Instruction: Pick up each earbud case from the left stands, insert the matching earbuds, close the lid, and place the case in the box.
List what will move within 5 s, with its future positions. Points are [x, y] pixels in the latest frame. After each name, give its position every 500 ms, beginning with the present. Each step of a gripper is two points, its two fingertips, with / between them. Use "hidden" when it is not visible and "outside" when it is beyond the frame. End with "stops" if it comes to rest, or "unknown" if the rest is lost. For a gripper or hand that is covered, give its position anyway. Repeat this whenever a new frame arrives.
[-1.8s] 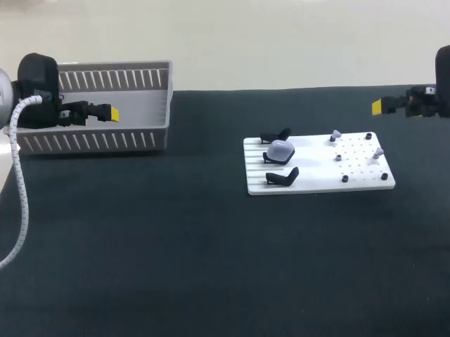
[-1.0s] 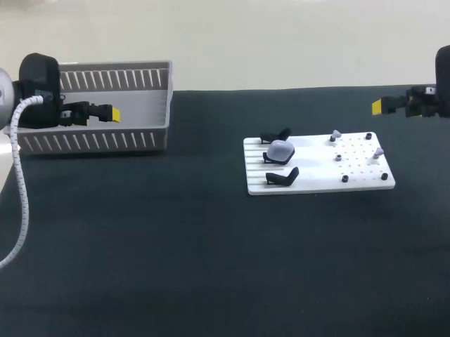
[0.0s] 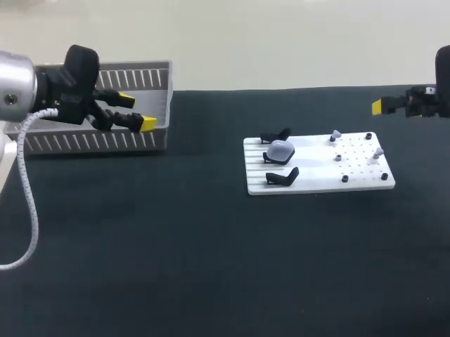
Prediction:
robot's left gripper: [133, 105]/[153, 125] [160, 99]/[166, 129] [191, 111]/[192, 138] [209, 121]/[209, 146] [228, 126]/[225, 151] [229, 125]/[225, 149] [238, 128]/[236, 153] [251, 140]/[250, 166] [257, 140]/[257, 167] [266, 144]/[266, 166] [269, 145]/[270, 165]

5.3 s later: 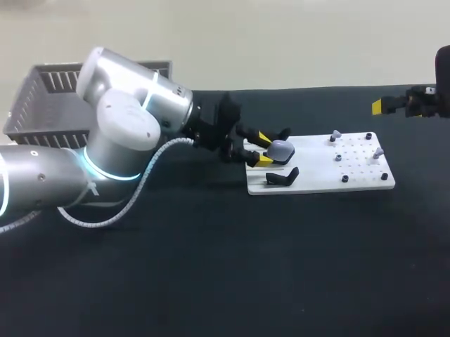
purple earbud case: [281, 150] [281, 150] [281, 150] [281, 150] [281, 150] [281, 147] [280, 144] [277, 141] stops
robot's left gripper: [269, 146]/[270, 164] [271, 149]/[272, 164] [273, 149]/[275, 163] [274, 150]/[275, 163] [276, 150]/[277, 162] [277, 150]/[278, 160] [275, 139]/[276, 149] [269, 138]/[270, 148] [271, 140]/[272, 150] [274, 140]/[274, 151] [275, 139]/[275, 150]

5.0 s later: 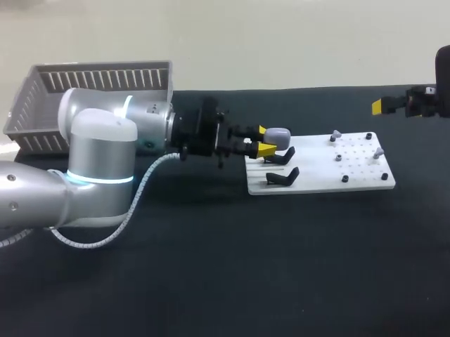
robot's right gripper: [375, 111]/[406, 113] [365, 119]/[396, 116] [336, 139]/[367, 131] [307, 146]/[341, 136] [289, 147]/[326, 138] [282, 147]/[319, 138] [279, 147]/[316, 138] [279, 145]/[315, 138] [282, 137]/[319, 130] [310, 125]/[350, 116] [363, 149]/[403, 132]

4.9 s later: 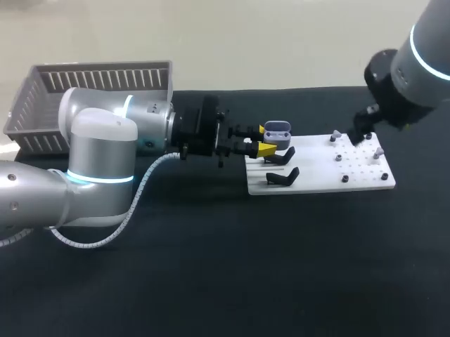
purple earbud: [378, 152] [378, 152] [378, 152] [378, 152] [378, 152] [378, 152] [378, 152] [379, 152] [379, 149] [377, 142] [371, 135]
robot's right gripper: [357, 143]/[399, 128] [370, 153]/[410, 136] [364, 157]/[400, 143] [372, 156]/[390, 149] [372, 155]/[389, 149] [372, 156]/[388, 150] [374, 156]/[386, 152] [376, 156]/[388, 152] [378, 153]/[385, 151] [377, 142]/[385, 140] [362, 139]/[371, 137]

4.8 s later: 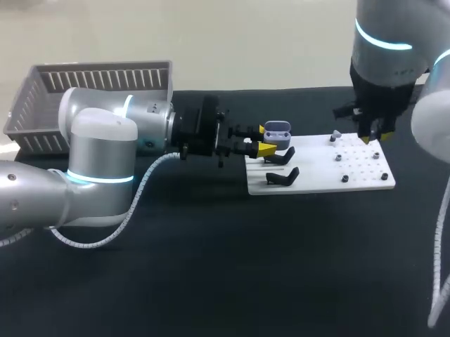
purple earbud case: [277, 136] [277, 136] [277, 136] [277, 136] [277, 136] [279, 137] [286, 141] [288, 141] stops
purple earbud: [373, 136] [366, 132] [354, 129] [334, 126] [313, 124] [302, 124] [304, 128] [300, 129] [295, 130] [293, 133] [295, 136]
robot's left gripper: [276, 139]/[275, 150] [276, 139]/[275, 150] [276, 139]/[275, 150] [276, 139]/[275, 150] [276, 139]/[275, 150] [276, 139]/[275, 150] [283, 144]/[283, 155] [288, 144]/[288, 155] stops
robot's right gripper: [369, 140]/[378, 139] [361, 136]/[371, 134] [347, 128]/[357, 128] [313, 123]/[322, 124] [299, 123]/[308, 125] [300, 126]/[308, 128] [304, 128]/[312, 131] [303, 133]/[310, 136] [295, 128]/[302, 131] [293, 131]/[300, 134] [295, 134]/[302, 137]

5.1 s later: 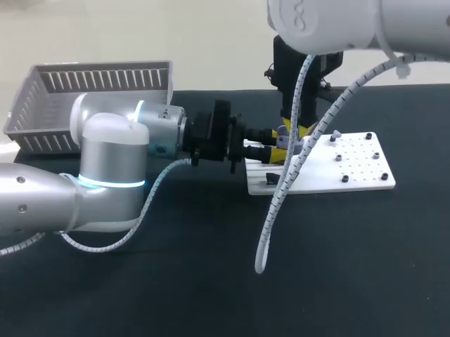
robot's right gripper: [295, 134]/[302, 138] [298, 135]/[305, 138] [296, 137]/[303, 140] [285, 133]/[302, 142] [283, 112]/[331, 128] [329, 106]/[378, 127] [355, 98]/[399, 117] [340, 109]/[384, 118] [327, 122]/[367, 129] [331, 127]/[357, 133] [332, 133]/[349, 137]

